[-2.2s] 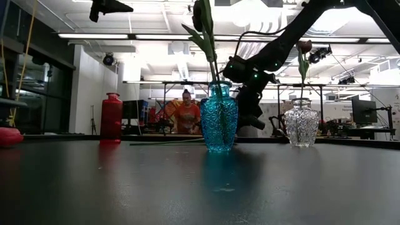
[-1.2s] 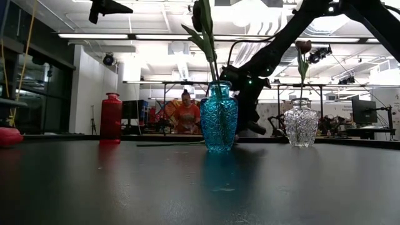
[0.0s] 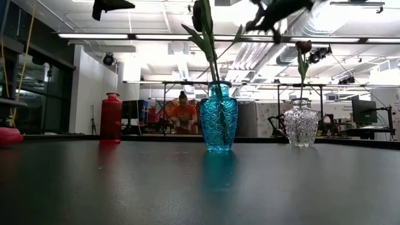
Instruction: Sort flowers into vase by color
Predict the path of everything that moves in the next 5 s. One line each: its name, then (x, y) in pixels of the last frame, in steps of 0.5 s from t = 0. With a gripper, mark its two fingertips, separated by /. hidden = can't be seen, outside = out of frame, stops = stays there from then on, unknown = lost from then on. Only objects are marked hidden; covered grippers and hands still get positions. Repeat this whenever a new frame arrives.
dusky pink tulip: (232, 43) (265, 34) (298, 25) (294, 38) (291, 50) (296, 61) (289, 69) stops
left gripper: (135, 7)/(134, 6) outside outside outside outside outside outside (126, 11)/(117, 13) (67, 20)/(37, 38) (37, 70)/(20, 78) (7, 120)/(3, 117)
right gripper: (245, 29)/(248, 30) (268, 17)/(271, 19) (291, 6)/(294, 7) (283, 15)/(287, 18) (282, 27)/(286, 30) (290, 36)/(296, 40) (282, 31)/(294, 38) (278, 15)/(289, 25) (279, 18)/(290, 27) (277, 18)/(289, 29) (274, 18)/(288, 30)

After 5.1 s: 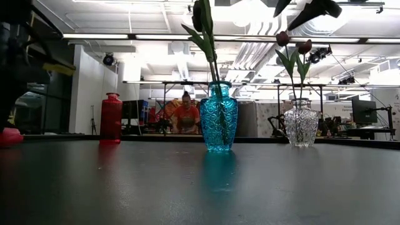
red tulip: (7, 137) (11, 138) (26, 131) (69, 96) (115, 51) (113, 30) (115, 24) (118, 28) (110, 22) (114, 28) (114, 23)
dusky pink tulip: hidden hidden (16, 131) (34, 136) (58, 143) stops
left gripper: (1, 130)/(0, 125) (7, 142)/(4, 137) (42, 139)/(38, 135) (92, 92)/(88, 88) (130, 38)/(127, 34) outside outside (123, 4)/(119, 2) outside (122, 4)/(119, 2) outside
right gripper: (274, 18)/(288, 31) (269, 14)/(283, 27) (268, 13)/(281, 26) (265, 13)/(280, 26) (260, 14)/(275, 25) (250, 16)/(264, 26) (245, 15)/(258, 24) (242, 11)/(256, 21) (244, 14)/(256, 24) stops

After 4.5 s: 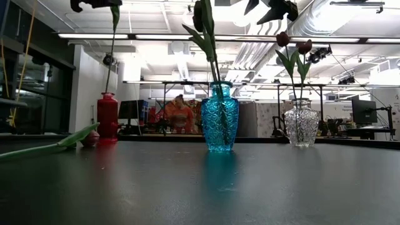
red tulip: (114, 28) (114, 23) (114, 23) (115, 27) (117, 28) (118, 31) (119, 37) (117, 48) (115, 57) (114, 59) (113, 61)
left gripper: (122, 4)/(119, 2) outside outside (122, 3)/(119, 1) (125, 5)/(121, 3) (126, 9)/(123, 6) (129, 18)/(125, 15) (123, 30)/(126, 27) (113, 44)/(122, 38) (101, 56)/(111, 46) (91, 66)/(102, 51)
right gripper: (244, 15)/(256, 24) (245, 17)/(258, 26) (246, 19)/(259, 26) (246, 20)/(259, 26) (246, 21)/(259, 27) (246, 21)/(259, 27) (246, 21)/(259, 27) (246, 21)/(259, 27) (245, 23)/(259, 29) (244, 26)/(257, 33) (249, 26)/(263, 33)

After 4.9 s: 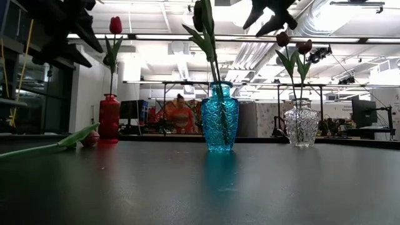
left gripper: (91, 66)/(102, 52) (88, 64)/(99, 47) (88, 63)/(97, 44) (88, 59)/(94, 39) (88, 58)/(93, 37) (88, 58)/(94, 37) (97, 51)/(104, 27) outside outside outside outside
right gripper: (242, 29)/(256, 36) (274, 14)/(291, 20) (308, 5)/(331, 1) outside outside outside outside outside outside outside outside

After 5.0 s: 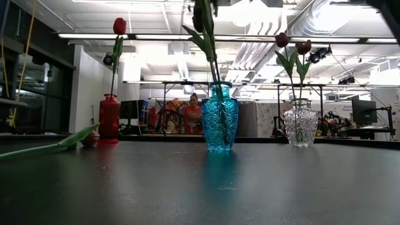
red tulip: hidden (145, 27) (143, 35) (140, 41) (138, 46) (136, 51) (136, 54) (136, 51) (135, 45) (131, 51) (131, 53)
right gripper: outside (142, 30)/(143, 32) (139, 39)/(139, 42) (135, 47)/(135, 50) (132, 53)/(131, 55) (128, 57)/(129, 60) (121, 54)/(128, 61) (115, 43)/(124, 54) (114, 30)/(122, 43) (113, 40)/(122, 51) (114, 43)/(123, 54)

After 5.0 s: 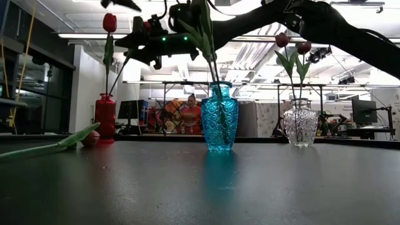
red tulip: (131, 53) (130, 53) (129, 54) (127, 56) (123, 60) (121, 62) (120, 65) stops
left gripper: (141, 11)/(139, 9) (146, 20)/(149, 17) (149, 28)/(156, 25) (142, 30)/(150, 26) (138, 30)/(146, 27) (135, 23)/(141, 20) (133, 15)/(135, 12) outside outside outside outside
right gripper: (114, 43)/(123, 54) (114, 44)/(123, 55) (114, 45)/(124, 56) (114, 46)/(124, 56) (112, 40)/(122, 51) (125, 44)/(134, 54) (143, 52)/(151, 59) (159, 42)/(167, 50) (175, 28)/(183, 37) (188, 17)/(196, 27) outside

